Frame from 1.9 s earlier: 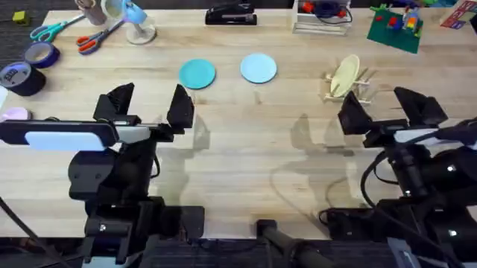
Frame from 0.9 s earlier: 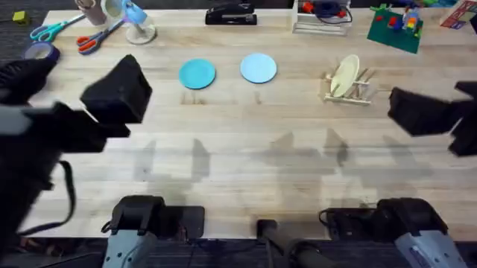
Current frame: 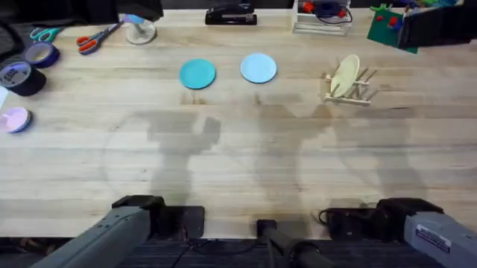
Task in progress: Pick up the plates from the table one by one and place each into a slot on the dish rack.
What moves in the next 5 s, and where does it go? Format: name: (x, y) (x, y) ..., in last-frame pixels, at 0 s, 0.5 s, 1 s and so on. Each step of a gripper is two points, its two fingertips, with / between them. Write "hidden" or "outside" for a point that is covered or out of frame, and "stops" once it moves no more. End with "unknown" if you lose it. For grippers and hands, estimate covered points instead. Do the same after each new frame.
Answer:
robot's left gripper: (85, 16)/(148, 9) (123, 16)/(123, 16) (137, 19)/(137, 19) (162, 32)/(163, 32) (172, 46)/(172, 46) (183, 62)/(183, 62) (183, 64)/(183, 64) (180, 63)/(180, 63) (187, 71)/(187, 71) stops
robot's right gripper: (405, 38)/(465, 34) (406, 31)/(467, 26) (406, 31)/(467, 26) (406, 31)/(467, 26) (406, 31)/(467, 26) (406, 31)/(467, 26) (406, 31)/(467, 26) (397, 34)/(454, 30) (398, 29)/(456, 24) (373, 7)/(424, 5) (276, 10)/(313, 13)

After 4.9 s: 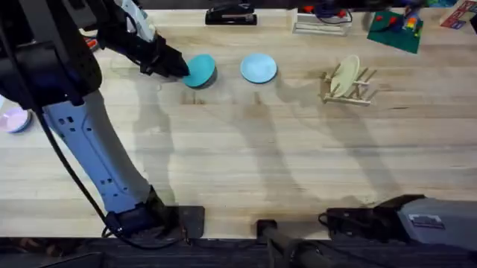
teal plate: (198, 71) (198, 71) (198, 71) (198, 71) (197, 70) (196, 72) (229, 52) (298, 35) (368, 40) (411, 53) (436, 63)
robot's left gripper: (187, 71)/(187, 71) (187, 71)/(187, 71) (187, 71)/(187, 71) (187, 71)/(187, 71) (187, 71)/(187, 71) (180, 67)/(180, 67) (150, 27)/(150, 27) (122, 17)/(122, 17) (111, 15)/(111, 15) (86, 19)/(137, 12) (85, 19)/(137, 12)
robot's right gripper: (291, 5)/(330, 5) (227, 40)/(256, 50) (206, 51)/(233, 65) (197, 56)/(223, 70) (210, 66)/(210, 66) (205, 69)/(205, 69) (231, 49)/(231, 49) (315, 26)/(315, 26) (391, 30)/(391, 30) (451, 52)/(451, 52) (464, 58)/(464, 58)

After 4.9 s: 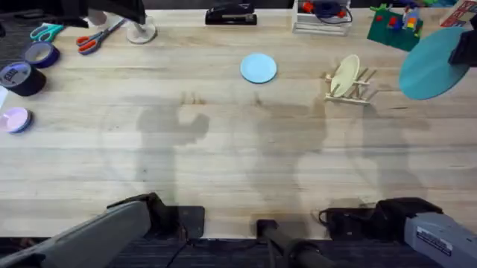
teal plate: (437, 63) (430, 64) (419, 65) (414, 63) (406, 65) (398, 64) (394, 59) (386, 63) (375, 66) (369, 64) (367, 64)
robot's right gripper: (463, 58)/(463, 58) (454, 58)/(454, 58) (441, 59)/(441, 59) (438, 55)/(438, 55) (425, 58)/(425, 58) (415, 57)/(415, 57) (414, 51)/(414, 51) (401, 55)/(401, 55) (389, 55)/(389, 55) (380, 58)/(380, 58) (379, 52)/(379, 52)

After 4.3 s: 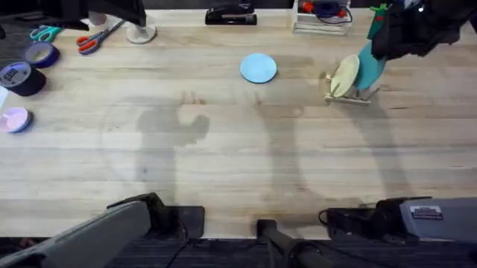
teal plate: (370, 65) (368, 64) (366, 63) (364, 64) (361, 69) (357, 74) (355, 77) stops
robot's left gripper: (86, 22)/(138, 15) (86, 24)/(137, 17) (86, 24)/(137, 17) (85, 24)/(137, 17) (85, 23)/(137, 16) (85, 23)/(137, 16) (85, 23)/(137, 16) (84, 23)/(136, 17) (84, 23)/(136, 17) (89, 22)/(129, 17) (145, 6)/(145, 6)
robot's right gripper: (384, 56)/(384, 56) (379, 54)/(379, 54) (379, 52)/(379, 52) (379, 54)/(379, 54) (374, 60)/(374, 60) (372, 62)/(373, 62) (371, 64)/(374, 64) (382, 54)/(389, 54) (380, 42)/(404, 45) (357, 35)/(392, 43) (352, 34)/(392, 44)

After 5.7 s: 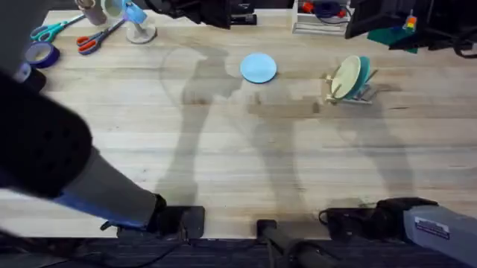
robot's left gripper: (227, 22)/(227, 22) (238, 36)/(238, 36) (244, 51)/(244, 51) (245, 54)/(245, 54) (245, 54)/(245, 54) (245, 60)/(245, 60) (245, 64)/(245, 64) stops
robot's right gripper: (352, 34)/(393, 44) (351, 34)/(391, 44) (351, 34)/(391, 44) (351, 34)/(391, 44) (351, 34)/(391, 44) (351, 33)/(391, 44) (351, 33)/(391, 44) (341, 36)/(380, 47) (290, 43)/(324, 50) (267, 60)/(296, 67) (262, 60)/(289, 68)

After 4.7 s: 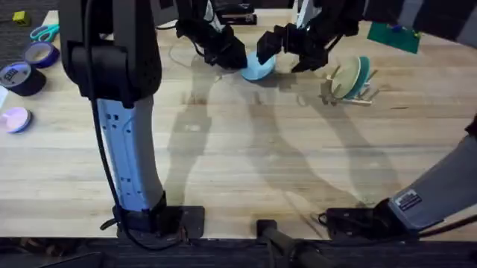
light blue plate: (259, 65) (259, 65) (258, 65) (258, 65) (258, 61) (271, 53) (310, 48) (365, 47) (392, 56) (412, 67) (432, 77)
robot's left gripper: (244, 64)/(244, 64) (244, 64)/(244, 64) (244, 64)/(244, 64) (245, 64)/(245, 64) (244, 64)/(244, 64) (230, 40)/(230, 40) (208, 22)/(208, 22) (176, 24)/(176, 24) (146, 20)/(149, 21) (107, 26)/(173, 31) (107, 27)/(173, 31)
robot's right gripper: (264, 62)/(293, 69) (261, 57)/(288, 66) (258, 64)/(285, 72) (269, 67)/(273, 69) (270, 62)/(270, 62) (282, 43)/(282, 43) (325, 39)/(325, 39) (386, 36)/(386, 36) (439, 47)/(439, 47) (445, 67)/(445, 67) (464, 69)/(464, 69)

